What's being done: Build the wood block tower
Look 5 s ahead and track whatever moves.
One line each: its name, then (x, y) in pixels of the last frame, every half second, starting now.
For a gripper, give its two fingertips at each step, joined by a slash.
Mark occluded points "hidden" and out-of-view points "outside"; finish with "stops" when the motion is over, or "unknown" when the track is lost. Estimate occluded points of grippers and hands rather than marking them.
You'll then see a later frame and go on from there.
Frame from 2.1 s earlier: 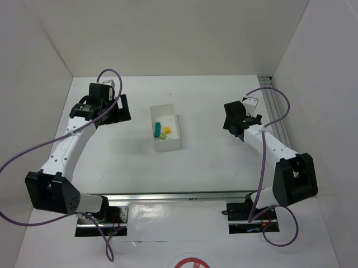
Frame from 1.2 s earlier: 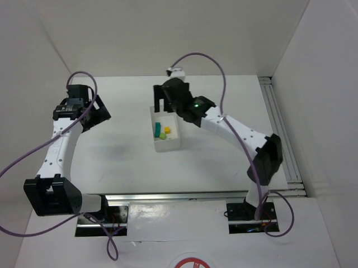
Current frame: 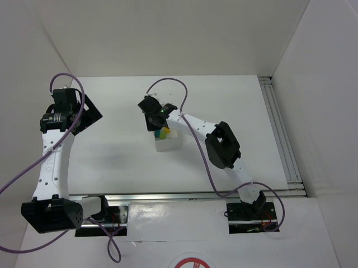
white perforated bin: (166, 127) (161, 120) (159, 117) (157, 128) (157, 123) (156, 116) (151, 108) (147, 109) (148, 106) (169, 92) (206, 101)
teal arch block: (158, 130) hidden hidden hidden hidden hidden hidden (180, 121) (182, 116) stops
yellow cube: (167, 130) (166, 126) hidden hidden hidden hidden hidden (175, 130) (184, 139) stops
yellow rectangular block: hidden hidden hidden hidden hidden hidden hidden (192, 164) (211, 190) (213, 195) (213, 195)
green cube: (163, 136) hidden hidden hidden hidden hidden hidden (199, 138) hidden (229, 149) (229, 149)
green rectangular block: (163, 131) hidden hidden hidden hidden hidden hidden (184, 132) (194, 135) stops
robot's right gripper: (152, 128)/(152, 128) (152, 122)/(152, 122) (158, 114)/(158, 114) (157, 121)/(157, 121) (159, 117)/(159, 117) (159, 107)/(159, 107) (152, 94)/(152, 94) (149, 103)/(149, 103) (142, 104)/(142, 104) (168, 93)/(168, 93) (195, 101)/(195, 101)

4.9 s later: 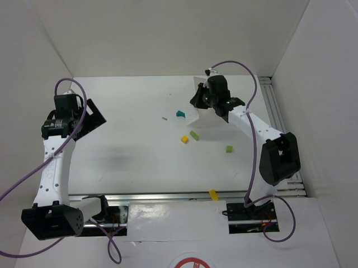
white perforated bin: (202, 101) (224, 104) (226, 106) stops
yellow rectangular block: (213, 195) (213, 195) (213, 195) (213, 195) (213, 195) (213, 195) (213, 195) (213, 195) (211, 193) (195, 161) (171, 132)
robot's left gripper: (87, 131)/(104, 120) (87, 131)/(104, 120) (88, 131)/(105, 121) (89, 132)/(105, 121) (91, 130)/(108, 120) (95, 129)/(112, 120) stops
robot's right gripper: (192, 101)/(192, 101) (212, 103)/(212, 103) (215, 104)/(215, 104) (213, 94)/(231, 98) (214, 107)/(234, 110) (207, 149)/(227, 151) (200, 181)/(218, 182) (208, 193)/(222, 193) (208, 190)/(213, 189) (195, 156)/(200, 156) (168, 130)/(173, 129)

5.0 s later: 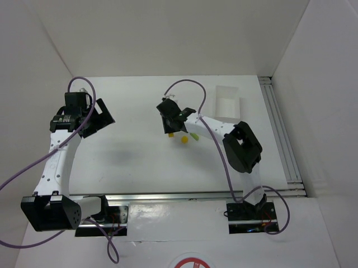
robot's left gripper: (96, 130)/(113, 121) (96, 131)/(113, 122) (109, 131)/(126, 125) (128, 138)/(144, 134) (116, 134)/(132, 127) (118, 135)/(133, 128) (132, 135)/(145, 130) (160, 135)/(168, 131) (166, 137)/(172, 134) (171, 139)/(174, 137) (170, 138)/(174, 136)
robot's right gripper: (168, 130)/(173, 129) (163, 125)/(175, 123) (177, 129)/(190, 127) (176, 124)/(188, 122) (168, 137)/(177, 132) (169, 138)/(174, 135) (174, 140)/(178, 138) (173, 144)/(177, 141) stops

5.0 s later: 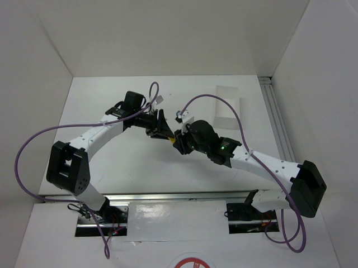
yellow rectangular block: (172, 139) (173, 138) (169, 135) (159, 126) (163, 129) (164, 131) (164, 131) hidden hidden (164, 131) (164, 131)
robot's left gripper: (170, 138)/(174, 136) (171, 138)/(173, 138) (171, 138)/(172, 137) (156, 123)/(158, 123) (160, 130)/(163, 130) (162, 130)/(164, 130) (162, 130)/(165, 130) (158, 134)/(168, 133) (151, 127)/(165, 126) (137, 133)/(151, 131) (129, 132)/(141, 128)
robot's right gripper: (174, 144)/(178, 142) (175, 145)/(179, 142) (172, 147)/(182, 140) (193, 139)/(208, 135) (207, 134)/(223, 134) (208, 135)/(224, 134) (208, 135)/(224, 135) (207, 135)/(223, 135) (203, 140)/(219, 138) (196, 144)/(207, 142) (182, 140)/(194, 137)

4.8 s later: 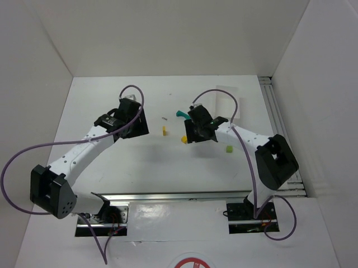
yellow cube: (185, 139) (185, 139) (185, 139) (185, 139) (185, 139) (185, 139) (184, 140) (178, 139) stops
robot's left gripper: (134, 134)/(147, 131) (129, 133)/(142, 130) (130, 134)/(142, 130) (129, 135)/(142, 132) (129, 135)/(141, 132) (129, 136)/(142, 133) (130, 136)/(142, 133) (130, 136)/(142, 133) (130, 136)/(143, 133) (150, 129)/(161, 127) (159, 129)/(169, 128)
robot's right gripper: (189, 140)/(199, 139) (180, 142)/(193, 138) (179, 139)/(190, 136) (174, 140)/(187, 135) (171, 135)/(183, 131) (177, 140)/(188, 136) (182, 140)/(187, 138) (175, 139)/(181, 139) (170, 138)/(181, 139) (189, 127)/(204, 128) (200, 135)/(215, 136)

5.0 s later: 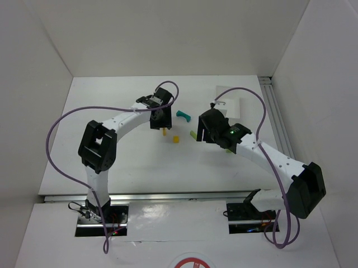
yellow rectangular block: (164, 131) (164, 131) (164, 131) (164, 131) (165, 137) stops
robot's left gripper: (159, 129)/(169, 128) (160, 129)/(167, 129) (161, 130)/(166, 129) (163, 131)/(165, 130) (164, 136)/(166, 136) (163, 136)/(165, 136) (164, 136)/(166, 136) (165, 137)/(168, 137) (162, 138)/(171, 138) (166, 130)/(176, 130) (173, 139)/(182, 139)
robot's right gripper: (200, 135)/(215, 136) (202, 134)/(217, 135) (203, 134)/(218, 135) (203, 134)/(218, 135) (202, 135)/(217, 136) (202, 136)/(217, 137) (202, 136)/(217, 137) (202, 136)/(217, 137) (202, 136)/(217, 137) (203, 136)/(218, 137) (209, 133)/(224, 135)

